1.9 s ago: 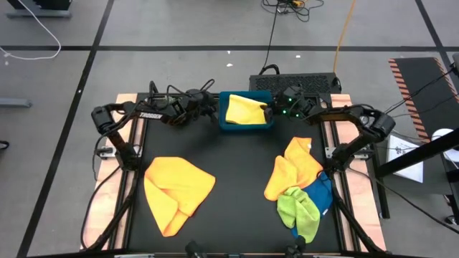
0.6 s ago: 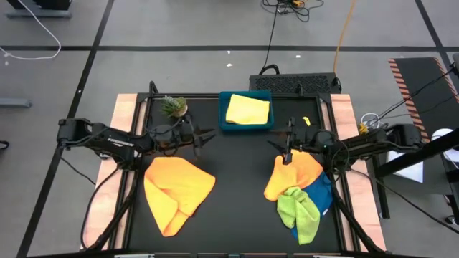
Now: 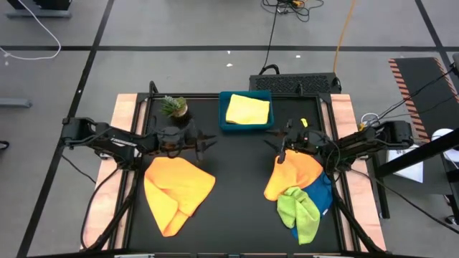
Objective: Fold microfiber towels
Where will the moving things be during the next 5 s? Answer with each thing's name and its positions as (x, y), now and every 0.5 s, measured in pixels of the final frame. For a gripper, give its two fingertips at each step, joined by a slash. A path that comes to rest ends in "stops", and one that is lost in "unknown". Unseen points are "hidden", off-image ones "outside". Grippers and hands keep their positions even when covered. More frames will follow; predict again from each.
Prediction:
orange microfiber towel: (176, 191) (176, 191) (176, 191) (180, 190) (185, 189) (189, 188) (189, 188) (192, 187) (199, 181) (206, 176) (206, 176)
left gripper: (217, 142)/(216, 135) (197, 154)/(196, 140) (195, 166)/(194, 153) (203, 168)/(202, 158) (211, 170)/(211, 163) (218, 172)/(218, 166) (221, 176)/(221, 172) (226, 172)/(226, 171) (232, 163)/(232, 161) (237, 154)/(237, 153) (236, 156)/(236, 154)
right gripper: (265, 131)/(263, 140) (260, 135)/(257, 144) (257, 137)/(255, 145) (255, 142)/(254, 151) (252, 147)/(252, 156) (250, 151)/(250, 160) (250, 151)/(250, 159) (250, 150)/(250, 159) (247, 151)/(247, 159) (243, 152)/(244, 160) (240, 155)/(241, 158)

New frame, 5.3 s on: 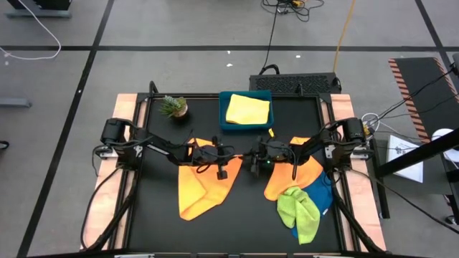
orange microfiber towel: (206, 176) (206, 176) (206, 177) (206, 177) (205, 178) (205, 178) (208, 176) (211, 174) (215, 172) (221, 175) (225, 178)
left gripper: (236, 158)/(236, 154) (217, 161)/(216, 151) (203, 163)/(202, 152) (193, 159)/(192, 149) (189, 149)/(188, 141) (196, 145)/(196, 142) (196, 147)/(196, 144) (196, 149)/(196, 147) (194, 153)/(194, 151) (179, 168)/(179, 166) (175, 170)/(175, 169)
right gripper: (239, 156)/(240, 158) (239, 156)/(240, 158) (238, 160)/(239, 161) (238, 164)/(239, 165) (239, 168)/(240, 170) (239, 169)/(240, 171) (242, 166)/(242, 167) (244, 162)/(245, 163) (249, 160)/(249, 162) (261, 166)/(261, 168) (266, 169)/(266, 170)

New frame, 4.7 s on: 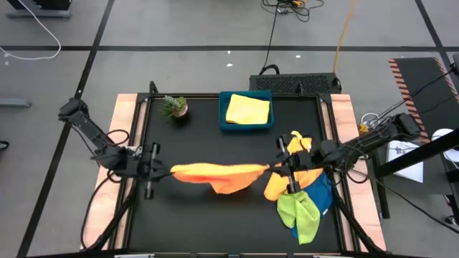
orange microfiber towel: (223, 176) (227, 179) (217, 171) (215, 153) (217, 151) (222, 179) (218, 195) (221, 175) (222, 175) (222, 179) (222, 179)
left gripper: (174, 173)/(174, 172) (176, 168)/(176, 167) (172, 153)/(172, 151) (176, 142)/(176, 140) (184, 141)/(183, 140) (174, 183)/(174, 181) (185, 163)/(185, 162) (186, 153)/(186, 151) (188, 159)/(188, 158) (189, 169)/(189, 168) (196, 175)/(196, 173)
right gripper: (266, 168)/(266, 170) (266, 169)/(266, 171) (261, 149)/(261, 151) (256, 125)/(256, 126) (252, 129)/(252, 130) (268, 175)/(269, 176) (254, 163)/(255, 165) (250, 144)/(250, 146) (247, 150)/(247, 151) (251, 166)/(251, 167) (254, 165)/(254, 167)

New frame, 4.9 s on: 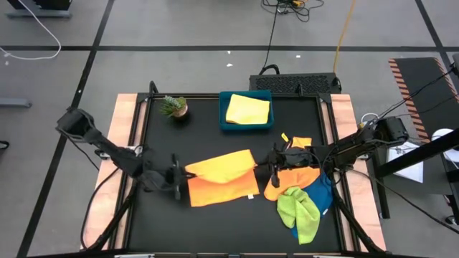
orange microfiber towel: (222, 179) (223, 180) (224, 181) (224, 182) (224, 185) (224, 187) stops
left gripper: (196, 176)/(196, 175) (195, 169)/(195, 167) (194, 166)/(194, 164) (195, 179)/(195, 177) (196, 188)/(196, 184) (195, 199)/(195, 191) (197, 199)/(198, 192) (201, 188)/(202, 182) (205, 185)/(204, 179) (203, 196)/(204, 190) (206, 196)/(207, 190)
right gripper: (254, 166)/(254, 167) (253, 164)/(254, 165) (254, 165)/(255, 167) (256, 181)/(257, 183) (256, 191)/(257, 194) (254, 187)/(255, 192) (246, 176)/(247, 182) (236, 176)/(237, 183) (229, 175)/(230, 182) (229, 171)/(229, 177) (229, 169)/(229, 176)

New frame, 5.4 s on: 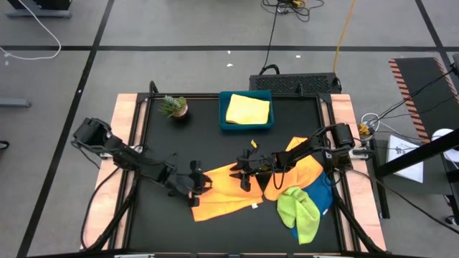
left gripper: (212, 188)/(212, 181) (204, 204)/(207, 195) (200, 212)/(204, 203) (199, 207)/(203, 198) (197, 206)/(200, 197) (196, 205)/(198, 199) (195, 205)/(197, 200) (194, 206)/(196, 203) (196, 210)/(198, 208) stops
right gripper: (229, 169)/(229, 176) (230, 169)/(230, 176) (231, 169)/(230, 175) (230, 170)/(230, 176) (229, 173)/(229, 179) (229, 173)/(229, 180) (229, 173)/(229, 180) (229, 173)/(229, 180) (229, 173)/(229, 180) (234, 189)/(236, 195) (243, 192)/(246, 199)

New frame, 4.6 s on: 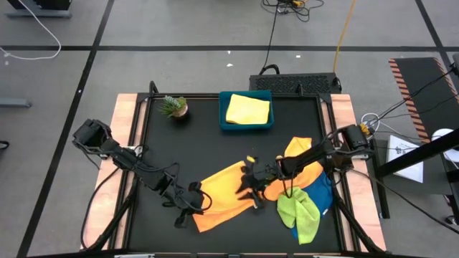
left gripper: (196, 210)/(198, 208) (196, 210)/(198, 208) (196, 209)/(198, 207) (196, 209)/(198, 207) (196, 209)/(198, 207) (196, 207)/(197, 205) (190, 197)/(192, 195) (188, 201)/(190, 199) (188, 209)/(190, 205) (189, 214)/(192, 207) (196, 202)/(199, 194)
right gripper: (235, 193)/(238, 199) (245, 192)/(248, 199) (255, 191)/(258, 198) (259, 191)/(261, 197) (259, 191)/(261, 195) (257, 190)/(258, 192) (251, 181)/(252, 182) (250, 183)/(250, 184) (250, 186)/(251, 188) (251, 191)/(252, 193) (248, 199)/(249, 200)

